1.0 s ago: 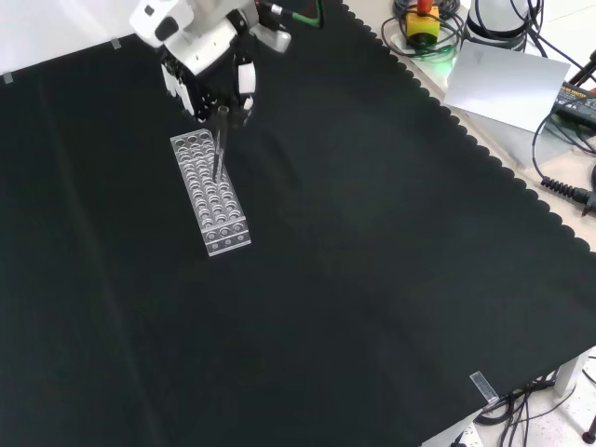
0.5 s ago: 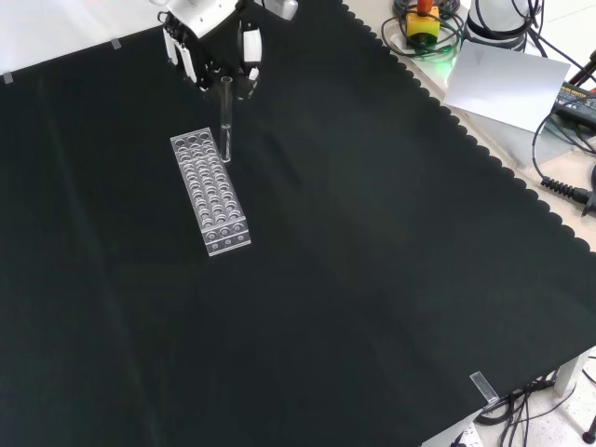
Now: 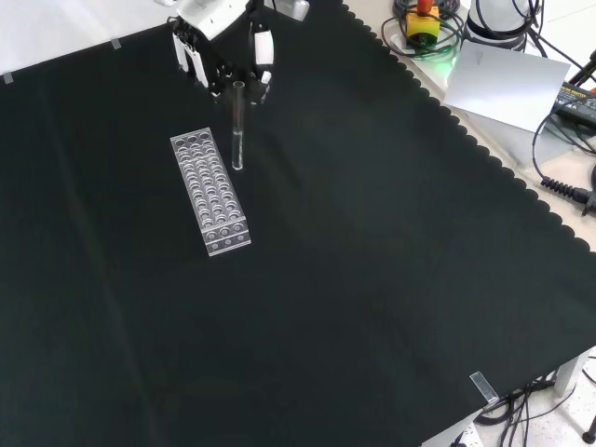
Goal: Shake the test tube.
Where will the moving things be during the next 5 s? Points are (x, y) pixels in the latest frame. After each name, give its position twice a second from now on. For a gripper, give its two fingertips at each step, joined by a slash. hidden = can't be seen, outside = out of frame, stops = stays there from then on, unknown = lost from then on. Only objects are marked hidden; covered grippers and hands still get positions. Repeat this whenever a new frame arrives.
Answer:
clear glass test tube: (237, 126) (254, 149) (230, 118) (209, 84) (204, 77) (215, 105) (220, 117) (213, 105) (197, 68) (200, 79) (215, 117)
robot gripper: (228, 100)/(248, 98) (244, 121)/(264, 119) (221, 93)/(241, 91) (201, 63)/(219, 61) (196, 57)/(214, 55) (206, 82)/(225, 80) (211, 93)/(230, 91) (204, 82)/(222, 80) (188, 47)/(207, 45) (191, 57)/(209, 55) (206, 92)/(225, 90)

